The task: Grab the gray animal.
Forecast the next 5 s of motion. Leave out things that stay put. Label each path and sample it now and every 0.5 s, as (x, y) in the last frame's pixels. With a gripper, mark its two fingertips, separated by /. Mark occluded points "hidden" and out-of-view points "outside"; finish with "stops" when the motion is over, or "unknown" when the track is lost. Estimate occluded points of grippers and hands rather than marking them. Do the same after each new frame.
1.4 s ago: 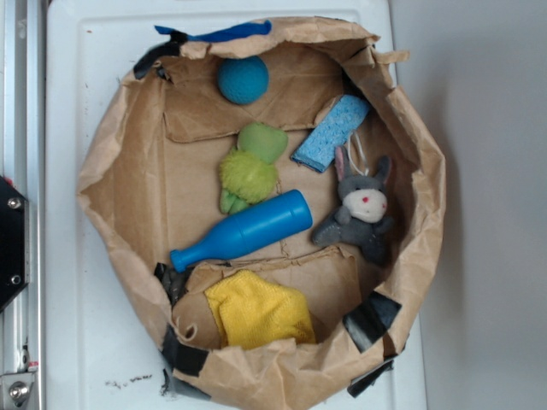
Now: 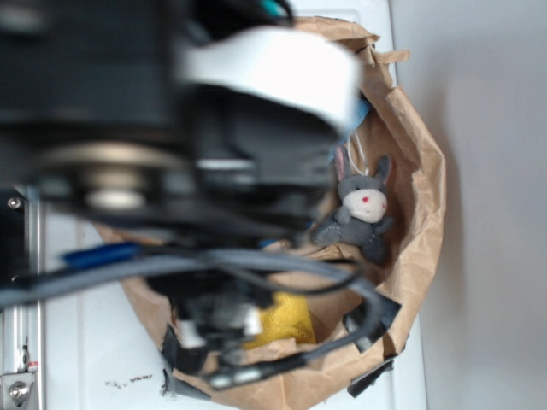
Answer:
black robot gripper: (227, 158)/(205, 252) (259, 155)/(251, 252) (256, 154)/(256, 252) (256, 154)/(256, 252) (338, 171)/(333, 256) (322, 169)/(320, 250) (306, 167)/(306, 243) (319, 169)/(322, 242) (332, 172)/(337, 240) (339, 173)/(347, 239) (340, 173)/(350, 239)

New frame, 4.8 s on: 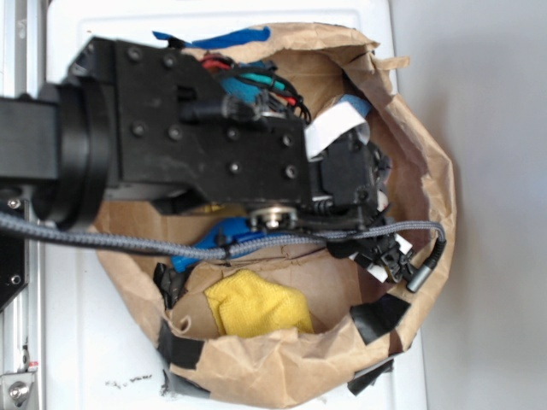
gray plush bunny: (358, 214) (358, 214) (358, 214) (358, 214) (358, 214) (358, 214) hidden hidden hidden (313, 247) (277, 242)
blue plastic bottle: (250, 229) (250, 229) (246, 237) (243, 244) (243, 244) (242, 244) (241, 244) (241, 245) (235, 246) (227, 246) (225, 245)
light blue sponge: (331, 132) (331, 132) (331, 132) (331, 132) (331, 132) (333, 131) (344, 125) (348, 123) stops
black robot gripper: (340, 173)/(350, 239) (340, 173)/(350, 239) (346, 174)/(356, 239) (349, 176)/(359, 240) (338, 183)/(346, 244) (343, 188)/(349, 244) (351, 197)/(340, 242) (351, 207)/(339, 239) (344, 220)/(340, 243) (323, 223)/(321, 248) (291, 215)/(288, 243)

